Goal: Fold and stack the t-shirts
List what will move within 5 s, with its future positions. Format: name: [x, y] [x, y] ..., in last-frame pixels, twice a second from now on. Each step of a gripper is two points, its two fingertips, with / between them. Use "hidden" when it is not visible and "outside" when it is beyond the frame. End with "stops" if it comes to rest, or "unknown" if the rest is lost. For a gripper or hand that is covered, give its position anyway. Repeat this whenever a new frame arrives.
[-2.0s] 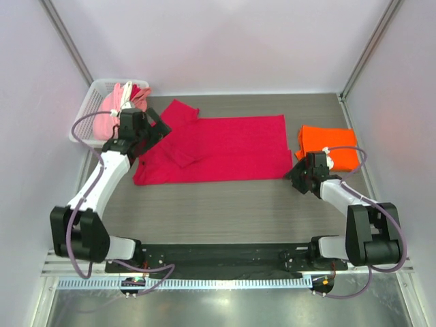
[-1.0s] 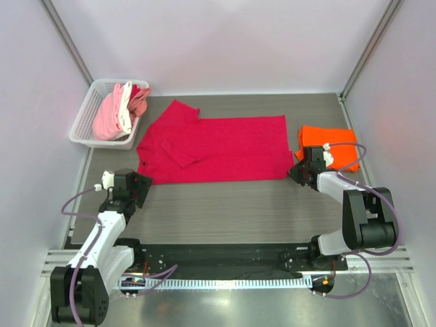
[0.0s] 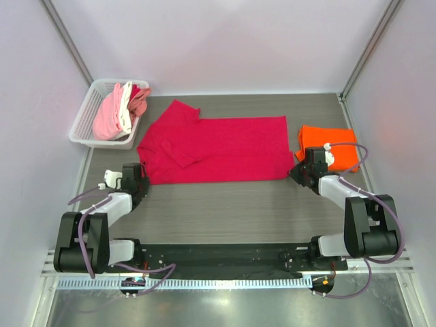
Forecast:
crimson t-shirt: [213, 147] [213, 144] [212, 157] [213, 165] [214, 144] [210, 167] [210, 171] [211, 171] [211, 171] [212, 170] [214, 169]
robot's left gripper: [146, 182]/[146, 182] [141, 161]/[141, 161] [139, 188]/[139, 187] [140, 197]/[140, 197] [128, 139]/[128, 139] [138, 201]/[138, 201] [126, 204]/[136, 183] [138, 159]/[153, 142] [159, 126]/[172, 111] [160, 124]/[175, 111] [160, 126]/[172, 117]
robot's right gripper: [290, 173]/[290, 173] [291, 153]/[292, 153] [294, 176]/[295, 177] [295, 189]/[296, 189] [298, 146]/[298, 147] [296, 182]/[296, 183] [297, 176]/[305, 184] [290, 143]/[298, 148] [278, 135]/[286, 140] [283, 134]/[283, 134] [287, 133]/[287, 133]

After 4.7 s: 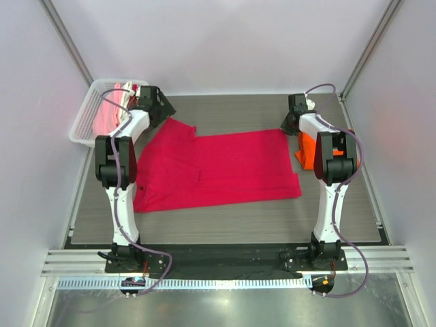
crimson t-shirt: [213, 169] [214, 168] [215, 168] [215, 168] [215, 169] [216, 169] [217, 169] [218, 172] [219, 178] [218, 181] [218, 181]
robot's left gripper: [159, 125]/[173, 113] [162, 123]/[173, 116] [166, 123]/[174, 119] [171, 122]/[171, 122] [172, 128]/[172, 128] [170, 113]/[170, 113] [163, 123]/[163, 123] [159, 131]/[159, 131] [156, 143]/[156, 143] [158, 168]/[158, 168] [150, 187]/[166, 181]
robot's right gripper: [286, 133]/[286, 133] [287, 133]/[287, 133] [287, 132]/[287, 132] [286, 132]/[286, 132] [284, 134]/[284, 134] [286, 137]/[286, 137] [295, 137]/[295, 137] [297, 138]/[297, 138] [299, 147]/[299, 147] [299, 166]/[300, 167] [290, 161]/[300, 169]

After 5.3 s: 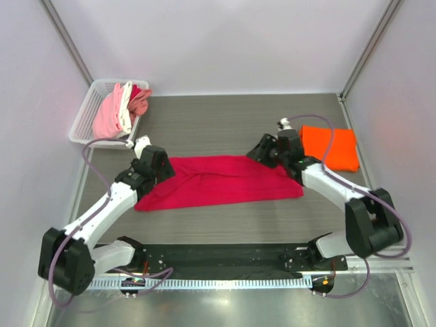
robot's left gripper: [154, 177]/[170, 169] [156, 177]/[168, 169] [155, 176]/[167, 168] [154, 176]/[165, 169] [153, 176]/[165, 169] [153, 176]/[164, 170] [152, 177]/[164, 170] [147, 173]/[162, 164] [154, 186]/[168, 176] [164, 173]/[178, 166] [208, 136]/[222, 132]
robot's right gripper: [248, 155]/[256, 159] [193, 159]/[199, 160] [181, 164]/[186, 165] [180, 184]/[186, 184] [186, 187]/[192, 186] [171, 188]/[177, 186] [183, 208]/[190, 205] [260, 166]/[265, 168] [276, 162]/[280, 163] [277, 172]/[277, 172] [225, 222]/[226, 222]

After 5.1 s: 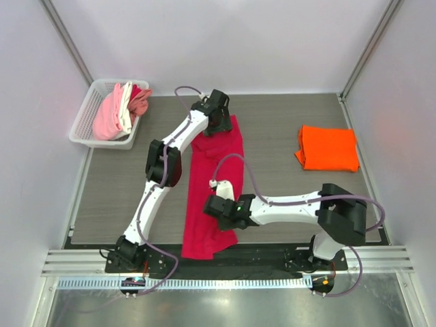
crimson t-shirt: [215, 187] [215, 187] [215, 187] [218, 177] [220, 170] [219, 170] [219, 170] [219, 170] [219, 170] [221, 172] [222, 173]
robot's left gripper: [213, 136]/[228, 132] [197, 124]/[217, 119] [188, 149]/[202, 144] [195, 130]/[198, 128] [195, 116]/[207, 106] [179, 136]/[196, 124] [177, 184]/[196, 176] [179, 222]/[197, 216] [188, 236]/[202, 232] [198, 237]/[203, 236] [212, 244]/[212, 244]
robot's right gripper: [221, 224]/[225, 223] [249, 164]/[260, 166] [239, 144]/[247, 148] [234, 130]/[234, 131] [237, 111]/[244, 117] [241, 138]/[250, 144] [244, 193]/[254, 195] [245, 224]/[254, 224] [249, 231]/[250, 232] [252, 232]/[252, 233] [258, 228]/[258, 228]

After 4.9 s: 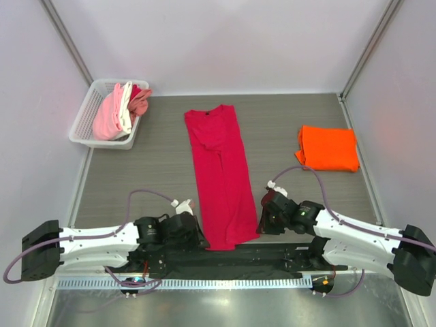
crimson t-shirt: [222, 176] [220, 164] [219, 153] [219, 148] [218, 147] [218, 146] [218, 146] [218, 146] [217, 145] [219, 158] [224, 181]
robot's left gripper: [209, 244]/[209, 244] [210, 226]/[210, 226] [197, 176]/[197, 175] [197, 156]/[197, 156] [187, 160]/[202, 146] [194, 191]/[206, 184] [200, 193]/[207, 189] [206, 187]/[207, 186] [203, 166]/[203, 165] [201, 198]/[201, 198] [198, 224]/[211, 220]
robot's right gripper: [258, 232]/[258, 232] [256, 212]/[256, 212] [247, 158]/[247, 158] [241, 142]/[241, 142] [239, 145]/[251, 149] [250, 174]/[259, 177] [248, 176]/[250, 176] [248, 176]/[249, 176] [247, 162]/[248, 162] [254, 183]/[255, 184] [259, 202]/[268, 204]

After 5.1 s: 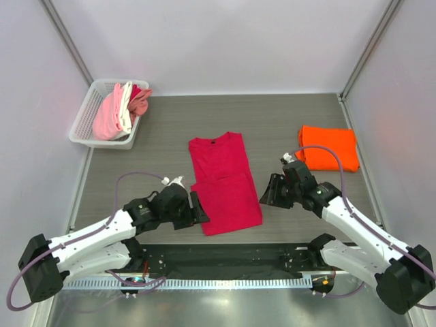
robot's left gripper: [194, 223]/[209, 219] [179, 203]/[193, 197] [187, 196]/[200, 191] [192, 189]/[198, 186] [196, 185]/[196, 185] [196, 176]/[196, 176] [200, 179]/[201, 178] [190, 189]/[208, 183] [204, 228]/[216, 225] [210, 227]/[211, 227] [221, 226]/[221, 226]
robot's right gripper: [260, 201]/[268, 203] [246, 181]/[257, 182] [240, 177]/[249, 177] [242, 176]/[243, 176] [242, 173]/[242, 173] [246, 166]/[247, 166] [247, 170]/[252, 170] [254, 184]/[266, 185] [257, 219]/[266, 220] [259, 219]/[259, 219] [262, 207]/[262, 207]

